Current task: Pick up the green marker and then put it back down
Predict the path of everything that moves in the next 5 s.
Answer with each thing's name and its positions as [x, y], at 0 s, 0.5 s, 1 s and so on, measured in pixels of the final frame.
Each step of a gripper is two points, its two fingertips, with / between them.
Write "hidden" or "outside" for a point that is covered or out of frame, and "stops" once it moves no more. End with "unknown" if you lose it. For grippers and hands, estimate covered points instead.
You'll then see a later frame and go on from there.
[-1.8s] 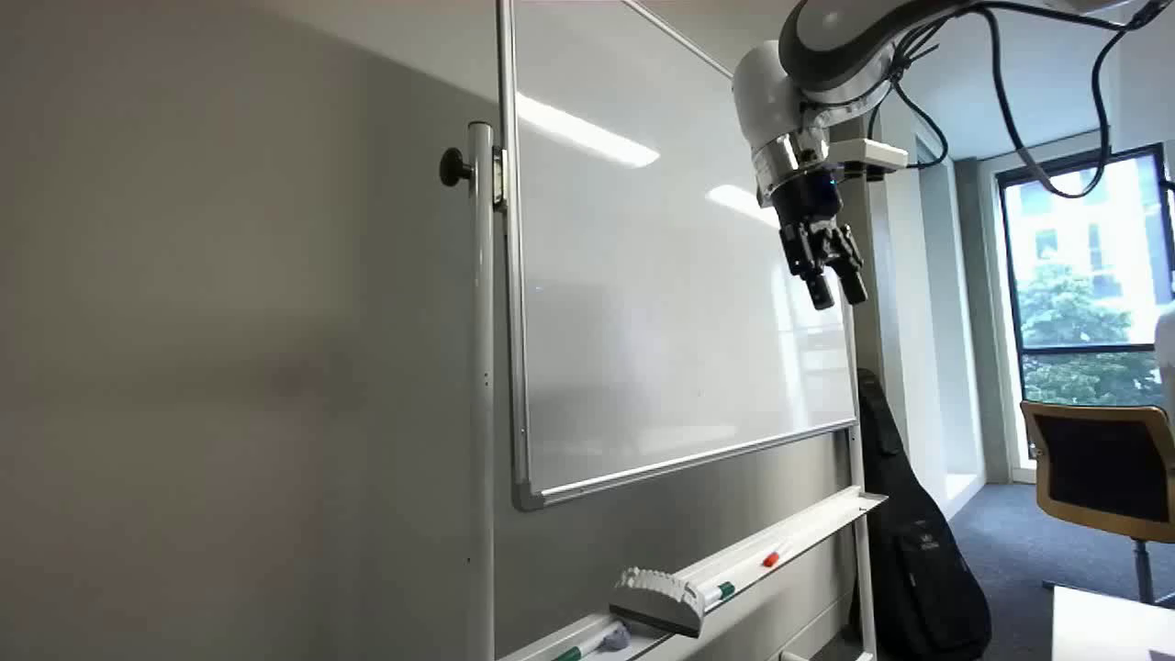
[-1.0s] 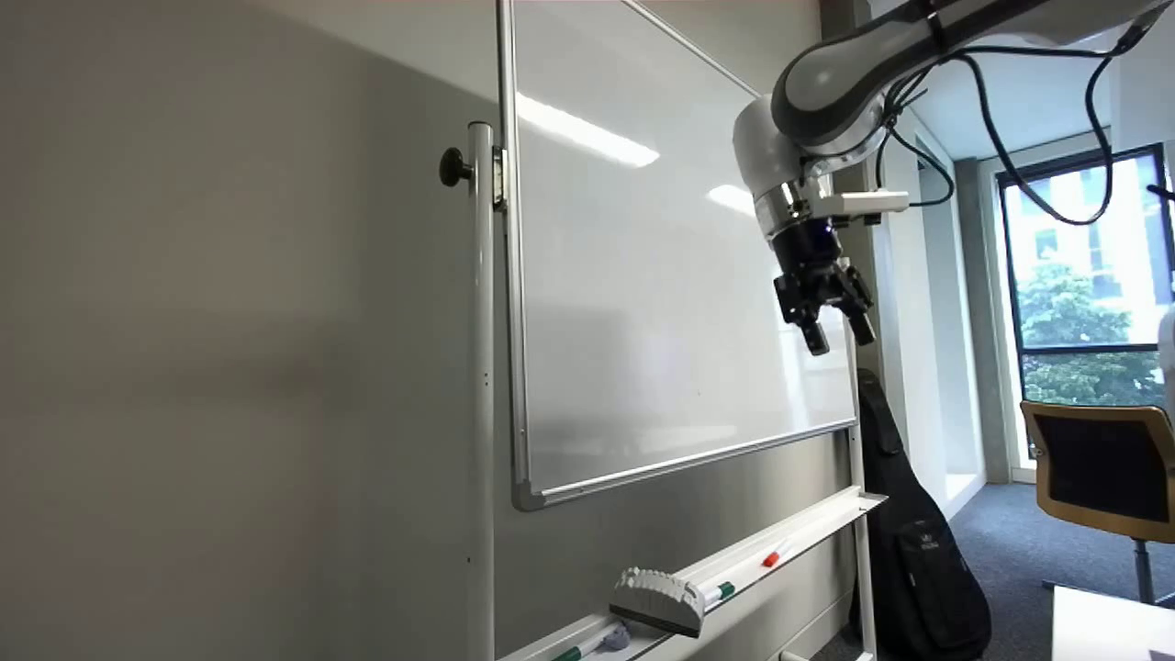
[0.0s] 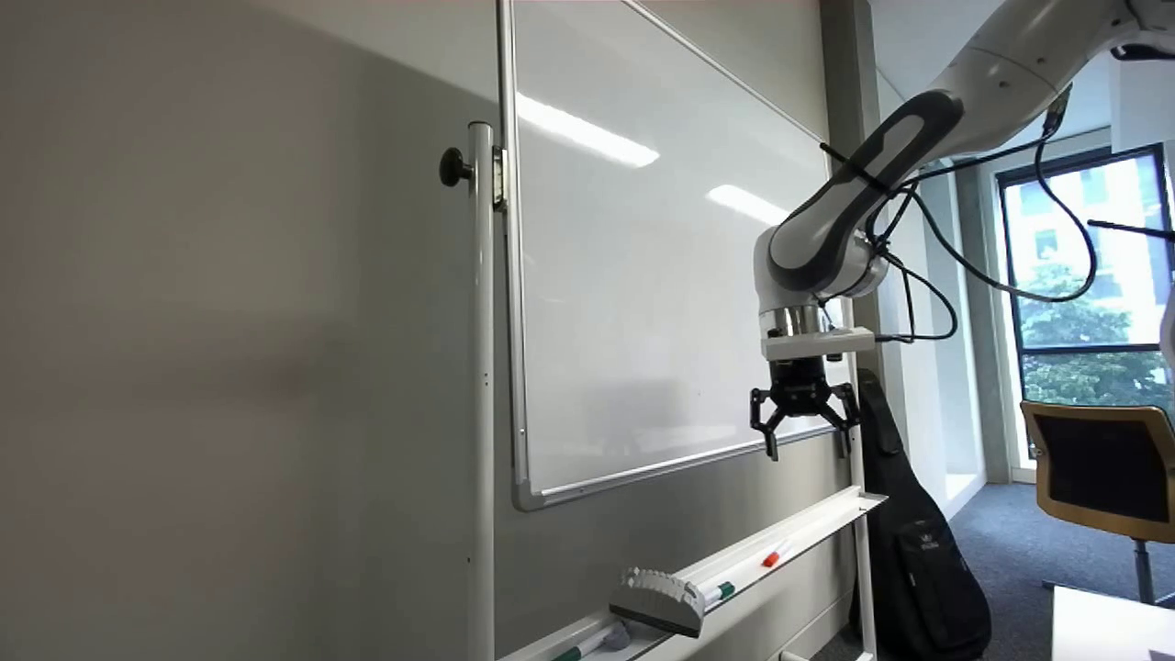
gripper: [840, 459]/[777, 461] [839, 460]/[776, 462] [834, 522]/[771, 521] [825, 555]/[764, 547] [823, 554]/[763, 547] [825, 567]/[765, 561] [803, 586]/[746, 574] [785, 584]/[731, 569] [766, 586]/[723, 573] [755, 586]/[725, 576] [766, 581]/[713, 562]

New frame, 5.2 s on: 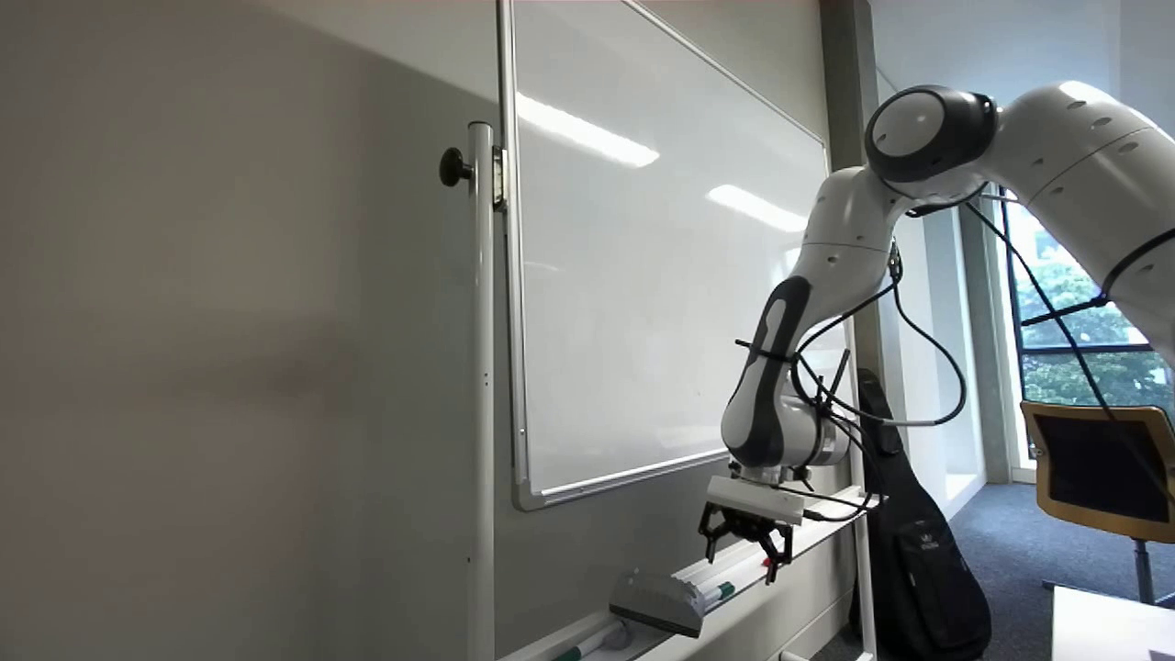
gripper: [765, 581]/[713, 562] [764, 580]/[711, 563] [764, 581]/[711, 563] [764, 580]/[711, 563] [763, 582]/[711, 564] [751, 579]/[700, 559] [742, 589]/[693, 567] [735, 600]/[697, 582] [739, 599]/[693, 576] stops

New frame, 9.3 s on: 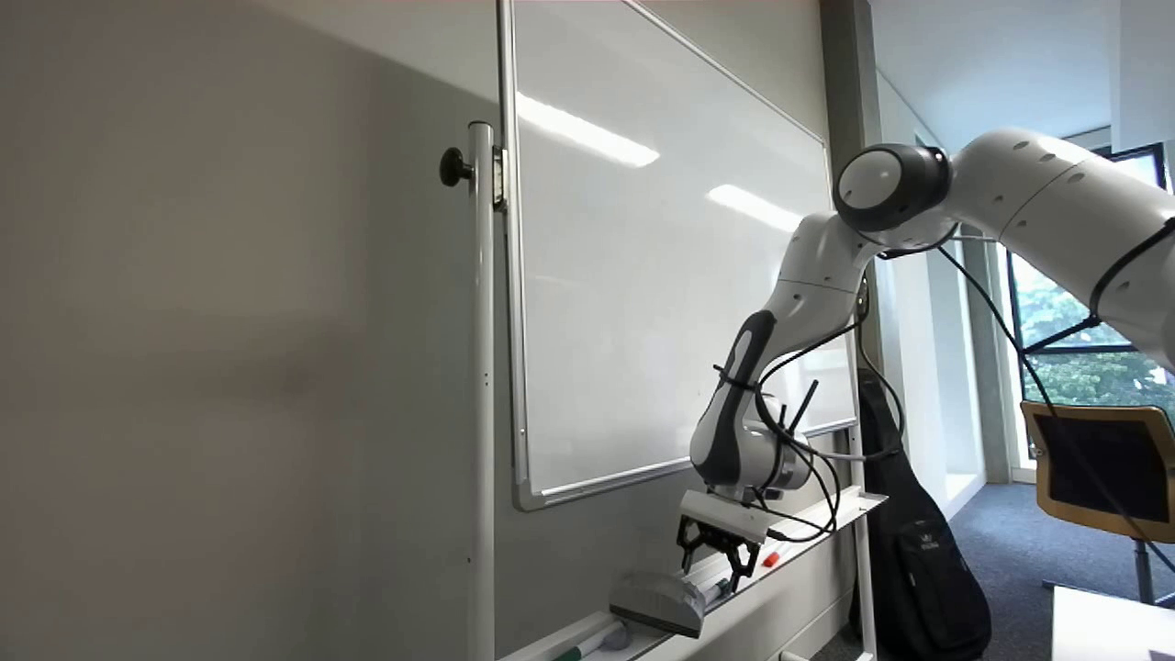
green marker: [711, 597] [711, 597] [711, 597] [711, 597] [711, 597] [709, 595] [708, 593] [708, 590] [719, 573] [735, 556] [754, 525]
gripper: [728, 591]/[688, 572] [727, 592]/[691, 575] [725, 594]/[694, 579] [725, 595]/[695, 581] [724, 596]/[698, 583] [715, 592]/[704, 587] [714, 592]/[704, 587] [720, 587]/[710, 582] [731, 563]/[722, 558] [749, 551]/[740, 548] [776, 526]/[766, 524]

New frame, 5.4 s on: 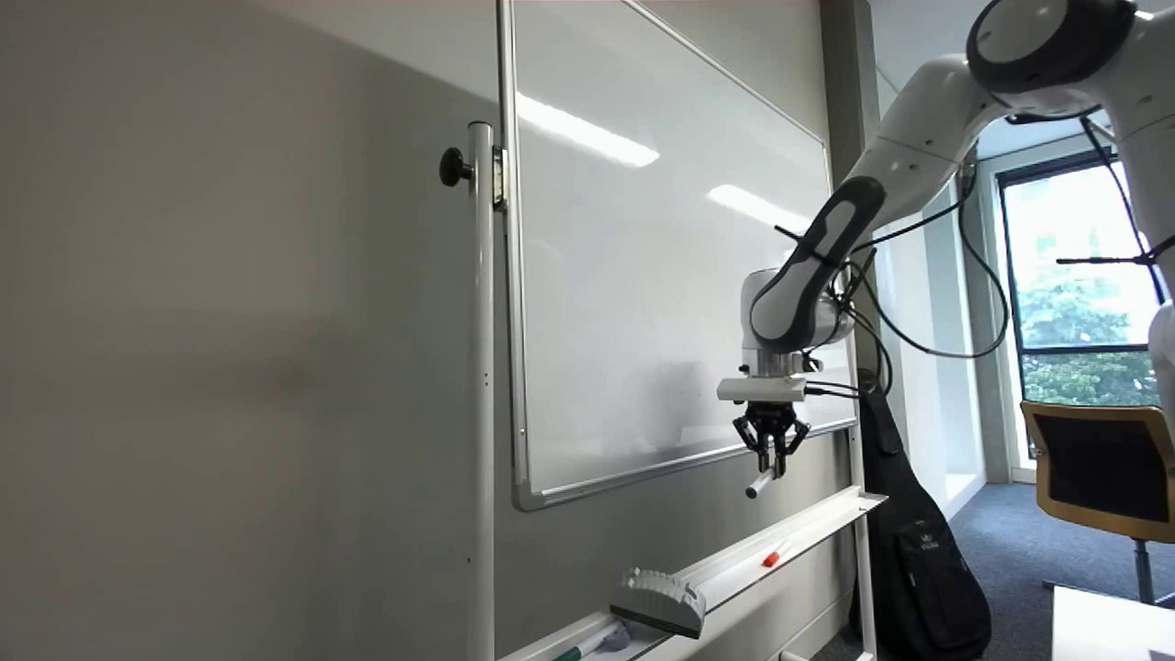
green marker: [762, 481] [783, 416] [794, 406] [798, 405] [799, 406] [799, 406] [797, 406] [793, 433] [787, 470] [777, 501] [766, 514]
gripper: [778, 477]/[767, 475] [797, 412]/[786, 410] [812, 402]/[800, 400] [814, 405]/[803, 403] [814, 405]/[802, 403] [814, 405]/[803, 403] [814, 405]/[802, 403] [811, 425]/[800, 424] [810, 465]/[799, 463] [798, 502]/[788, 500] [786, 511]/[777, 510]

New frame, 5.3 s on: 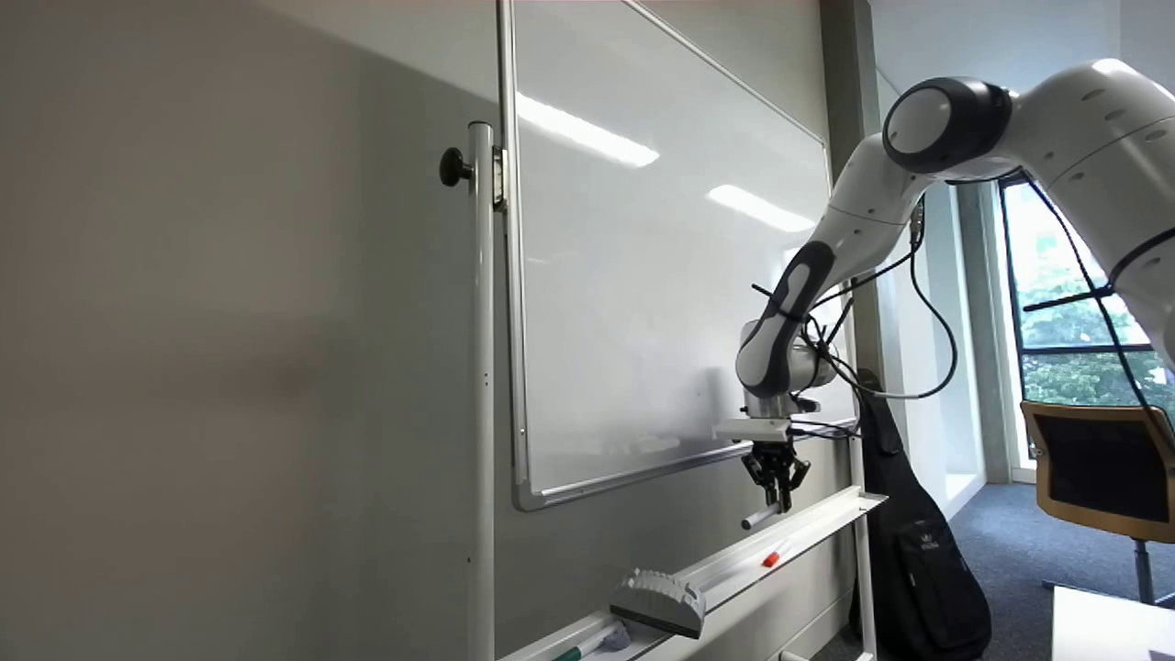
green marker: [762, 516] [762, 516] [760, 518] [756, 523] [753, 529] [752, 532] [753, 533] [752, 535] stops
gripper: [784, 511]/[775, 509] [785, 512]/[776, 510] [785, 512]/[776, 510] [791, 522]/[782, 521] [777, 530]/[769, 526] [775, 531]/[768, 526] [777, 534]/[770, 529] [778, 533]/[771, 528] [773, 535]/[766, 531] stops

